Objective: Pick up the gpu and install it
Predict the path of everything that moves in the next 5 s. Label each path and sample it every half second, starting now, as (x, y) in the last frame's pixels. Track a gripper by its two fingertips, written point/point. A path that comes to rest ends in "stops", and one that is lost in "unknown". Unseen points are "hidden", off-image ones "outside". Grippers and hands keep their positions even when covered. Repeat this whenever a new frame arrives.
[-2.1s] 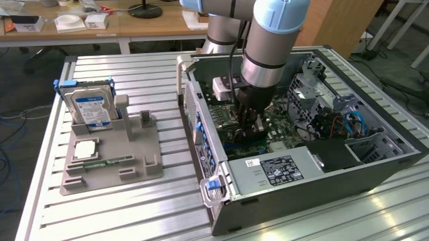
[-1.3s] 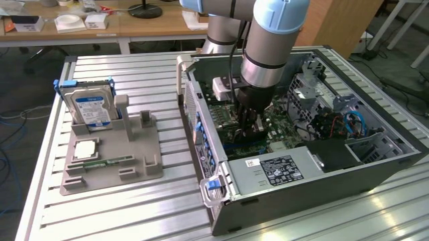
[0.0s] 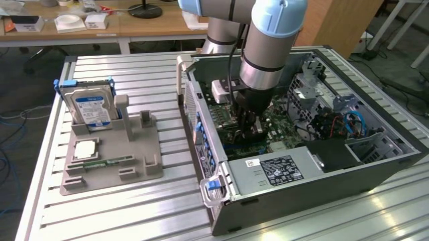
gripper: (239, 136)/(242, 141) (239, 136)/(242, 141) (239, 136)/(242, 141) (239, 136)/(242, 141) (239, 135)/(242, 142) (239, 134)/(242, 142) (239, 133)/(243, 141) (240, 132)/(243, 139) (240, 130)/(244, 137) (241, 128)/(245, 135) (242, 126)/(245, 133)

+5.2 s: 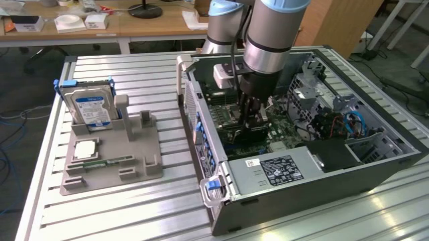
gripper: (242, 125)/(246, 132) (244, 127)/(244, 129) (244, 128)/(244, 128) (244, 128)/(244, 128) (244, 128)/(244, 128) (243, 128)/(243, 128) (238, 129)/(238, 129) (232, 131)/(232, 131) (226, 132)/(226, 132) stops

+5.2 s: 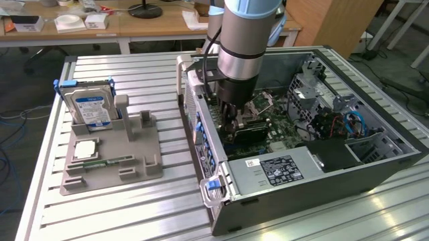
gripper: (225, 135)/(225, 135) (225, 135)/(225, 135) (226, 133)/(226, 133) (227, 129)/(227, 129) (227, 128)/(227, 128) (224, 129)/(224, 129) (222, 129)/(222, 129) (220, 128)/(220, 128) (219, 126)/(219, 126) stops

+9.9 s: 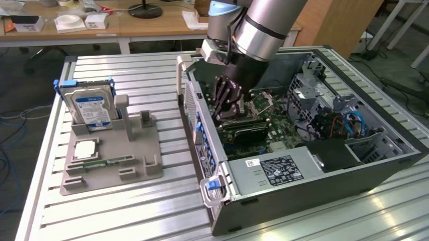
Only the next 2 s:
gripper: (214, 127)/(214, 127) (215, 125)/(215, 125) (217, 124)/(217, 125) (221, 125)/(221, 125) (227, 125)/(227, 125)

